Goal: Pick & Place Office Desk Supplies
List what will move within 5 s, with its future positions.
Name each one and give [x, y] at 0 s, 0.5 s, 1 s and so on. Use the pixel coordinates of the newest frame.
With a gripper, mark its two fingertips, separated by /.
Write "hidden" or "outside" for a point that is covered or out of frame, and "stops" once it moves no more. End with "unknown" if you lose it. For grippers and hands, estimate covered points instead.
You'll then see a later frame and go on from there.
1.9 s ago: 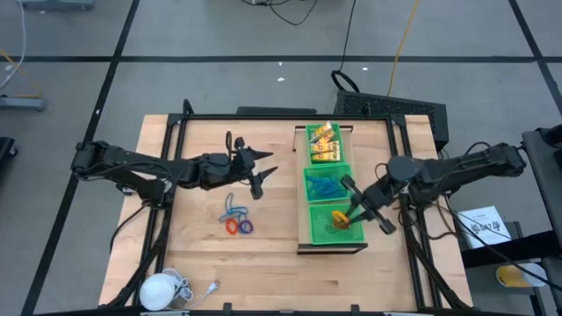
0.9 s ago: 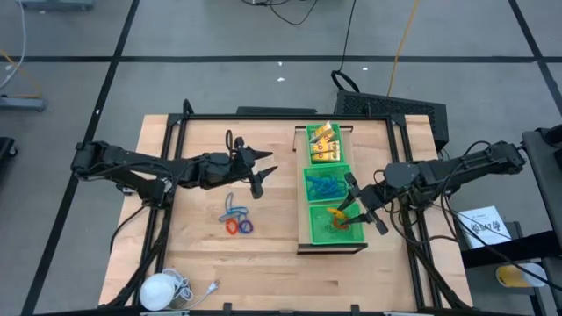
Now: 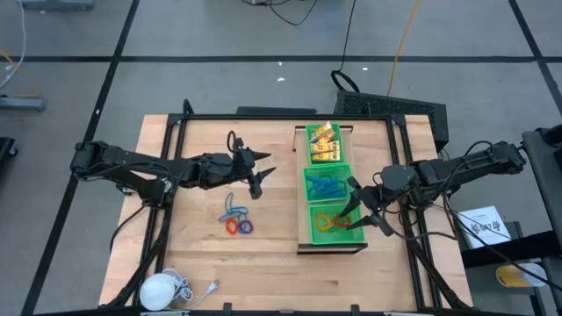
blue rubber band: [229, 216] [229, 216] [229, 216] [229, 216] [229, 216] [237, 209] [256, 192] [281, 184] [293, 184] stops
robot's left gripper: [271, 155]/[276, 167] [245, 166]/[251, 176] [227, 206]/[233, 215] [220, 213]/[226, 221] [220, 214]/[222, 216] [230, 209]/[230, 209] [256, 183]/[256, 183] [279, 174]/[279, 174] [298, 174]/[298, 174] stops
robot's right gripper: [347, 228]/[341, 218] [356, 205]/[352, 193] [352, 184]/[351, 172] [350, 185]/[350, 173] [349, 187]/[348, 175] [348, 186]/[347, 175] [343, 186]/[343, 174] [327, 183]/[328, 172] [307, 180]/[309, 168] [299, 189]/[298, 172] [289, 199]/[285, 181]

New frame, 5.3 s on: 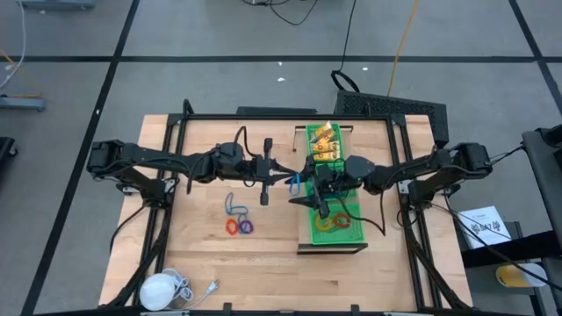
blue rubber band: [295, 184] [293, 186] [293, 187] [293, 188] [293, 189] [293, 190] [293, 189] [292, 186] [291, 184] [289, 182] [313, 181]
robot's left gripper: [297, 173]/[297, 174] [296, 179]/[296, 180] [295, 177]/[295, 178] [295, 174]/[295, 175] [295, 178]/[295, 179] [295, 180]/[295, 181] [295, 185]/[295, 185] [295, 184]/[295, 185] [295, 181]/[295, 183] [286, 164]/[289, 180] [267, 157]/[269, 173]
robot's right gripper: [289, 199]/[285, 183] [290, 196]/[286, 179] [291, 196]/[287, 180] [292, 198]/[287, 182] [292, 198]/[287, 182] [292, 195]/[287, 178] [291, 186]/[287, 170] [290, 181]/[289, 177] [290, 183]/[290, 183] [292, 180]/[292, 180] [315, 179]/[315, 179]

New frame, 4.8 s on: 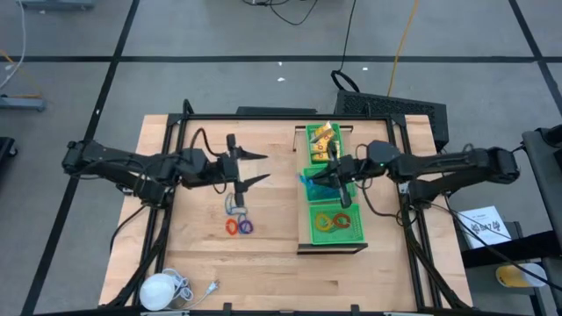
blue rubber band: [306, 181] [326, 182] stops
blue rubber band: [238, 210] [238, 210] [238, 210] [238, 210] [238, 210] [238, 210] hidden hidden hidden hidden [263, 182]
robot's left gripper: [269, 157]/[271, 175] [268, 155]/[272, 171] [275, 160]/[278, 176] [274, 161]/[278, 176] [269, 164]/[273, 179] [236, 179]/[243, 190] [235, 197]/[239, 209] [236, 201]/[239, 211] [241, 206]/[242, 206] [245, 198]/[245, 199] [261, 180]/[261, 180]
robot's right gripper: [307, 181]/[307, 181] [327, 176]/[327, 176] [329, 179]/[329, 176] [331, 186]/[330, 174] stops

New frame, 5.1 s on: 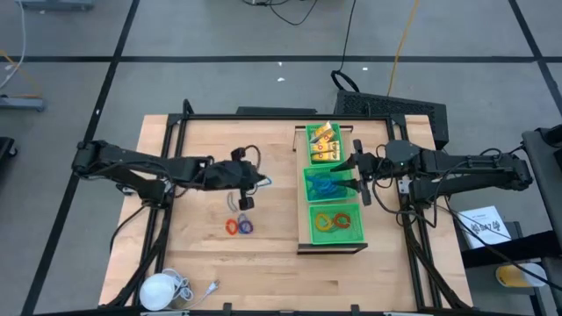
blue rubber band: [263, 182] [280, 182] [287, 186] [292, 182] [295, 180] [295, 180] [299, 179] [313, 180] [326, 182] [330, 183] [325, 184]
robot's left gripper: [264, 178]/[264, 178] [284, 181]/[284, 181] [287, 179]/[287, 180] [293, 177]/[293, 177] [296, 177]/[295, 177] [296, 176]/[295, 177] [295, 172]/[295, 183] [269, 157]/[269, 173] [252, 157]/[254, 169] [253, 160]/[255, 172] [254, 170]/[254, 181]
robot's right gripper: [332, 182]/[331, 172] [326, 182]/[325, 172] [303, 181]/[302, 170] [292, 192]/[288, 174] [290, 189]/[287, 176] [288, 183]/[288, 183] [289, 181]/[289, 181] [308, 180]/[308, 180] [324, 184]/[324, 184] [329, 188]/[327, 182] [328, 184]/[326, 172]

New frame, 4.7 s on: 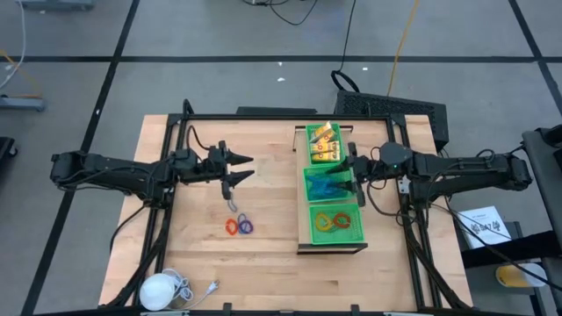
blue rubber band: [243, 222] [243, 222] [243, 222] [243, 222] [243, 222] [243, 222] [249, 211] [270, 196] [282, 185] [285, 182] [288, 182]
purple coil hair tie: [246, 226] [246, 226] [246, 226] [246, 226] [246, 226] [246, 226] [248, 216] stops
robot's left gripper: [253, 160]/[255, 172] [250, 185]/[251, 195] [246, 209]/[247, 220] [239, 208]/[241, 219] [241, 209]/[243, 220] [241, 215]/[241, 216] [254, 200]/[254, 200] [273, 182]/[273, 182] [283, 177]/[283, 178] [284, 178]/[284, 179] [290, 178]/[290, 179]
robot's right gripper: [328, 184]/[326, 174] [328, 184]/[326, 172] [328, 184]/[326, 172] [328, 184]/[326, 172] [328, 184]/[326, 172] [328, 184]/[326, 172] [328, 184]/[326, 172] [326, 180]/[324, 168] [310, 180]/[309, 168] [297, 190]/[292, 173] [287, 195]/[281, 177]

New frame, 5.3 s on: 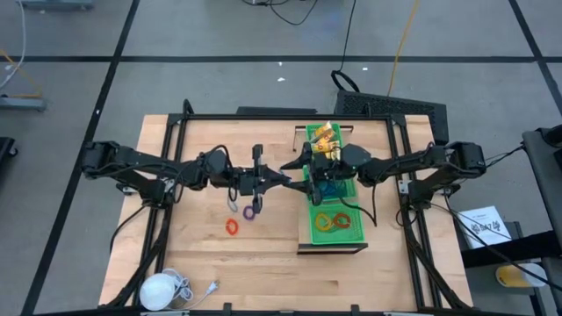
blue rubber band: [288, 183] [286, 185] [287, 185] [304, 185] [320, 185] [331, 185] [335, 184] [337, 185] [334, 185] stops
robot's left gripper: [290, 180]/[290, 181] [290, 178]/[290, 178] [290, 178]/[290, 179] [279, 166]/[281, 181] [270, 161]/[274, 178] [271, 161]/[275, 176] [269, 164]/[273, 178] [269, 164]/[273, 179] [269, 164]/[273, 178] [262, 169]/[266, 183] [225, 185]/[236, 189]
robot's right gripper: [283, 184]/[281, 170] [284, 193]/[282, 183] [283, 190]/[283, 190] [293, 188]/[293, 188] [322, 189]/[322, 189] [330, 186]/[329, 182] [334, 194]/[331, 180] [339, 197]/[336, 182] [338, 191]/[337, 176] stops

